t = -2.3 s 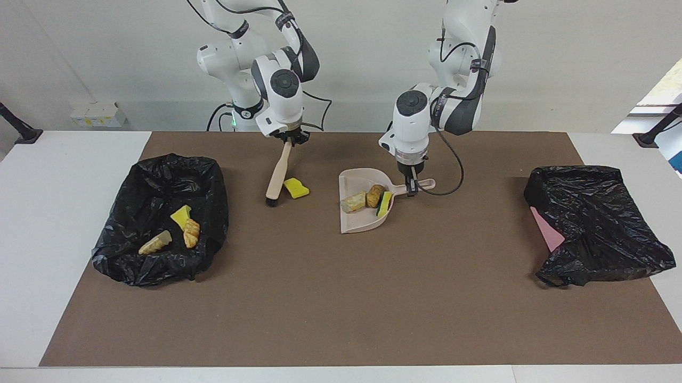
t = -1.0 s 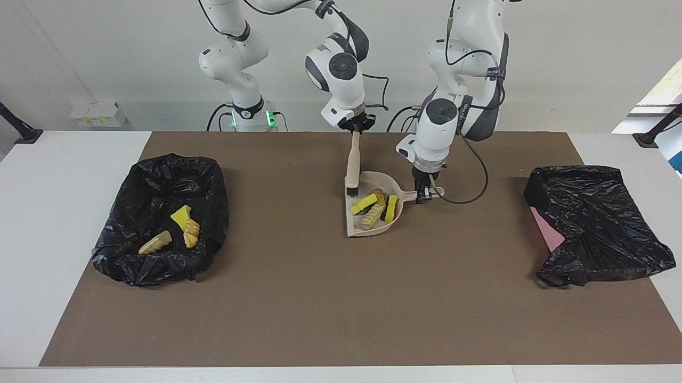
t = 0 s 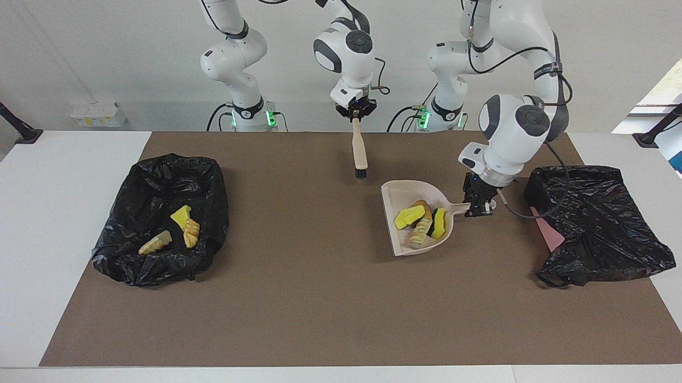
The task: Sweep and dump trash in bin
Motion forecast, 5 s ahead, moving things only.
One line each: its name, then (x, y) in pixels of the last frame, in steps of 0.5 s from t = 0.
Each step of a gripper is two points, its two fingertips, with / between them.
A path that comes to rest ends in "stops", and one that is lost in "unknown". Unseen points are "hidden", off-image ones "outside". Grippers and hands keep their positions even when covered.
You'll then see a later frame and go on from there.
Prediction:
pale pink dustpan: (420, 216) (460, 214) (518, 207) (566, 198) (606, 201) (618, 203) (630, 207) (645, 198) (653, 192) (635, 201) (592, 207)
yellow-green sponge piece: (409, 216) (451, 214) (513, 207) (558, 197) (595, 200) (597, 198) (580, 210) (574, 216) (573, 217) (573, 217) hidden
yellow-green sponge piece: (438, 222) (482, 219) (543, 212) (591, 204) (633, 203) (643, 204) (626, 207) (610, 199) (604, 196) hidden hidden
brown potato-like lump: (421, 211) (461, 208) (520, 200) (566, 191) (608, 192) (621, 196) (604, 203) (593, 204) (590, 203) (590, 203) hidden
pale bread chunk: (420, 232) (464, 232) (527, 224) (574, 214) (611, 215) (610, 216) (599, 226) (596, 229) (597, 229) (597, 229) hidden
robot's left gripper: (465, 207)/(468, 215) (508, 201)/(513, 210) (568, 193)/(574, 202) (626, 181)/(634, 189) (662, 180)/(671, 188) outside outside outside outside outside (638, 173)/(647, 181)
robot's right gripper: (352, 120)/(359, 120) (353, 120)/(360, 120) (353, 122)/(360, 122) (350, 123)/(362, 123) (350, 125)/(370, 125) (316, 128)/(345, 129) (243, 133)/(277, 135) (207, 132)/(243, 137) (201, 131)/(238, 136) stops

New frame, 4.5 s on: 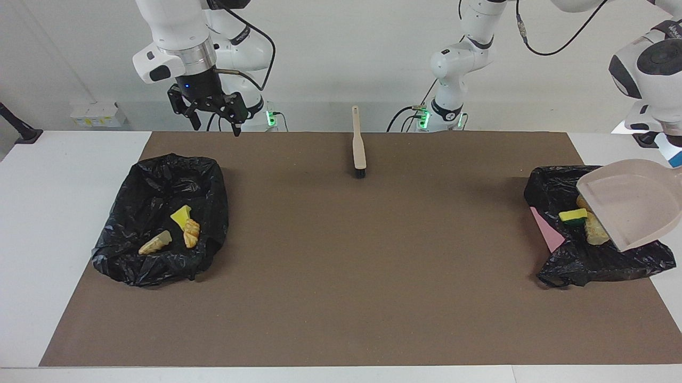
pale pink dustpan: (635, 201) (591, 207) (539, 214) (503, 216) (441, 216) (404, 225) (382, 236) (369, 237) stops
robot's left gripper: outside (637, 173)/(647, 181) (565, 173)/(576, 180) (485, 167)/(496, 171) (436, 169)/(447, 171) (392, 186)/(402, 187) (367, 200)/(377, 201) (361, 199)/(381, 201) (393, 206)/(423, 206) (450, 201)/(482, 202) (495, 195)/(529, 198)
robot's right gripper: (199, 128)/(236, 133) (199, 127)/(236, 131) (196, 126)/(233, 131) (194, 126)/(232, 130) (181, 127)/(218, 132) stops

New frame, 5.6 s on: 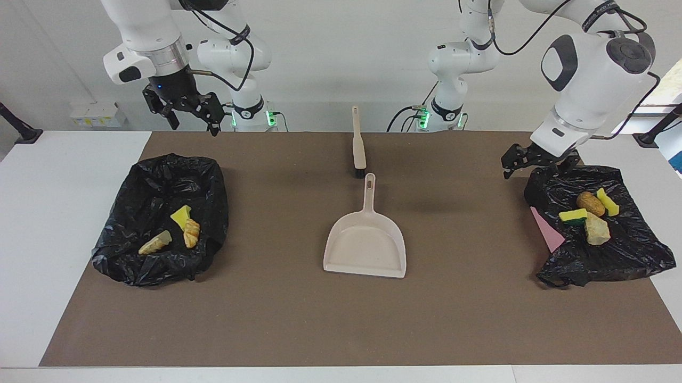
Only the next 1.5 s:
robot's left gripper: (508, 176)/(543, 179) (514, 151)/(550, 154) (515, 148)/(551, 151) (517, 144)/(554, 147)

